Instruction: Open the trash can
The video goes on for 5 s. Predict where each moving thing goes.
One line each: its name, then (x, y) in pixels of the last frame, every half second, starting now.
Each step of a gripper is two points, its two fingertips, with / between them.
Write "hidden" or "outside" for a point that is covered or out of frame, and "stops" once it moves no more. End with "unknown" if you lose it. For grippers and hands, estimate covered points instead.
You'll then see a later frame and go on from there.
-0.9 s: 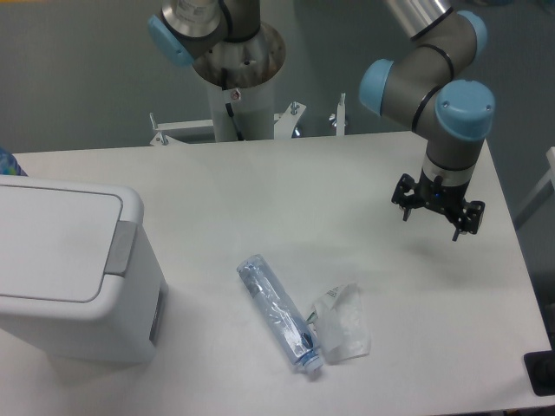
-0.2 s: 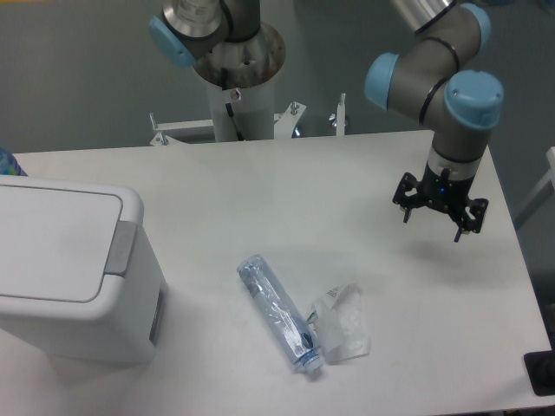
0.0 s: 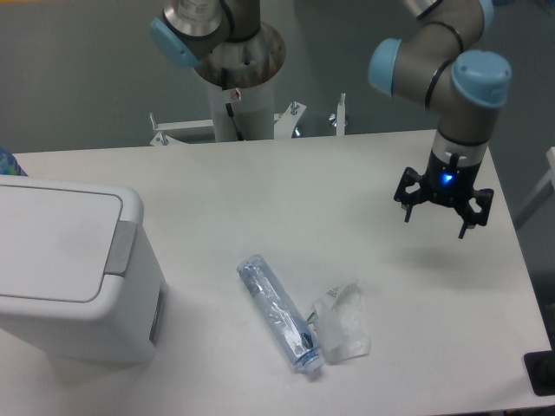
gripper: (460, 235)/(411, 219) (451, 241)/(395, 232) (421, 269)/(359, 265) (355, 274)/(289, 273) (255, 278)/(185, 275) (200, 272)/(131, 266) (197, 255)/(129, 248) (199, 262)/(132, 255) (199, 264)/(132, 257) (199, 262)/(132, 255) (260, 260)/(191, 254)

